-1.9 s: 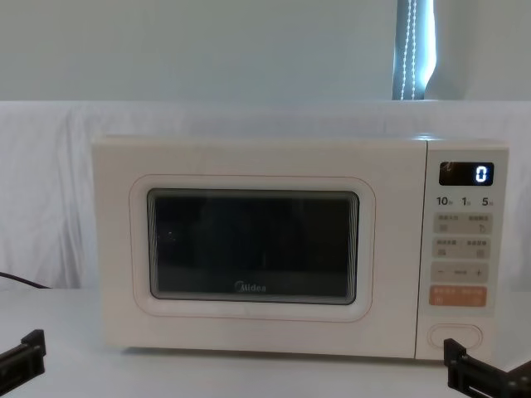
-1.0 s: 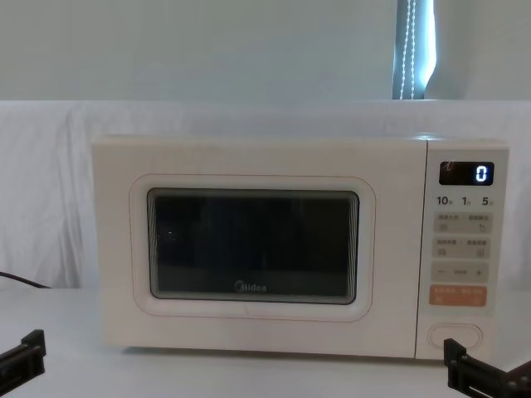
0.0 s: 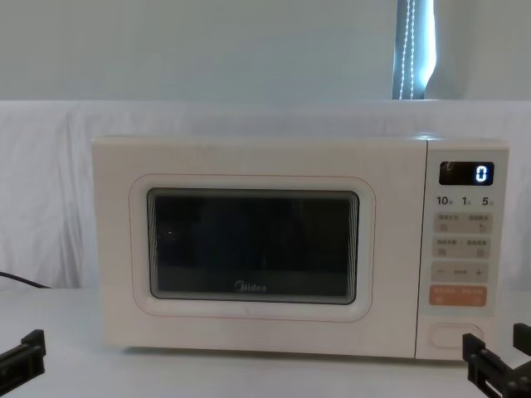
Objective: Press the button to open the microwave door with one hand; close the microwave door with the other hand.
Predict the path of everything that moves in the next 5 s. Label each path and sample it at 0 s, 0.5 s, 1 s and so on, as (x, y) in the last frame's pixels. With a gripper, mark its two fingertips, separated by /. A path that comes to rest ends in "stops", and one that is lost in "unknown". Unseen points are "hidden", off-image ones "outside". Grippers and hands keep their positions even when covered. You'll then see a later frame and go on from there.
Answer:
right gripper: (468, 342)/(519, 332) (492, 339)/(504, 337) (489, 332)/(499, 329) (485, 324)/(494, 322) (482, 317)/(489, 314) (471, 329)/(478, 326) (463, 336)/(470, 334) (459, 337)/(465, 334) (455, 337)/(461, 335) (458, 334)/(464, 332) (459, 333)/(465, 330)

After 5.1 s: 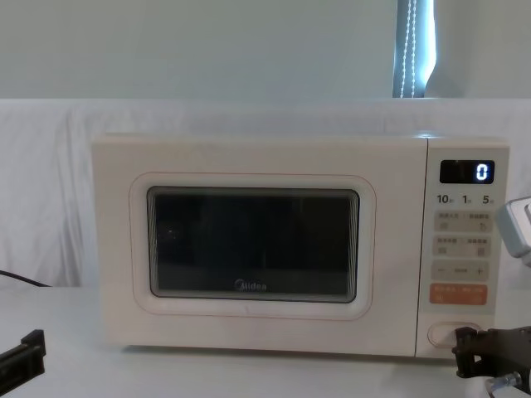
microwave door: (258, 246) (256, 246) (253, 246) (223, 262) (194, 277) (157, 289) (126, 294) stops
right gripper: (459, 332)/(465, 330) (453, 329)/(460, 327) (447, 328)/(454, 326) (444, 328)/(451, 326) (441, 328)/(447, 325) (445, 328)/(451, 326) (467, 330)/(473, 327) (515, 329)/(521, 326) outside outside outside

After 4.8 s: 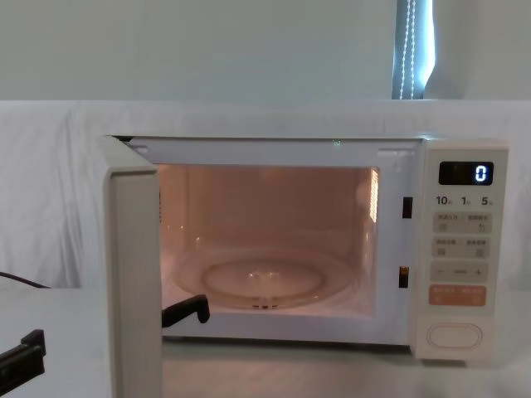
left gripper: (39, 338)/(0, 332) (39, 338)/(0, 332) (39, 338)/(0, 332) (39, 338)/(0, 332) (39, 338)/(0, 332) (39, 338)/(0, 332) (24, 338)/(0, 331) outside outside outside outside

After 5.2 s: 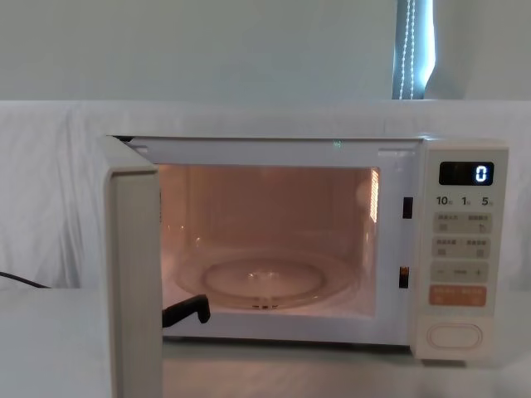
microwave door: (126, 294) (126, 294) (129, 294) (161, 290) (199, 281) (228, 273) (253, 264) (259, 258) (260, 254) (261, 251) (260, 248)
left gripper: outside (40, 207)/(37, 204) (75, 207)/(73, 204) (130, 193)/(127, 190) (172, 182)/(169, 179) (208, 181)/(204, 178) (238, 179)/(234, 176) (244, 173)/(240, 171) (262, 172)/(257, 171) (269, 169)/(265, 168) (272, 165)/(268, 163)

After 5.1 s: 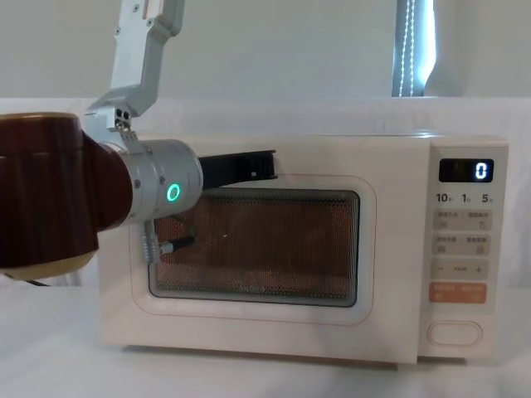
left gripper: (273, 164)/(269, 163) (278, 164)/(274, 162) (279, 165)/(274, 164) (266, 165)/(261, 163) (231, 162)/(226, 160) (197, 158)/(190, 156) (134, 194)/(126, 192) (65, 240)/(54, 238) (18, 288)/(6, 287) (14, 320)/(4, 320) (20, 322)/(10, 323)

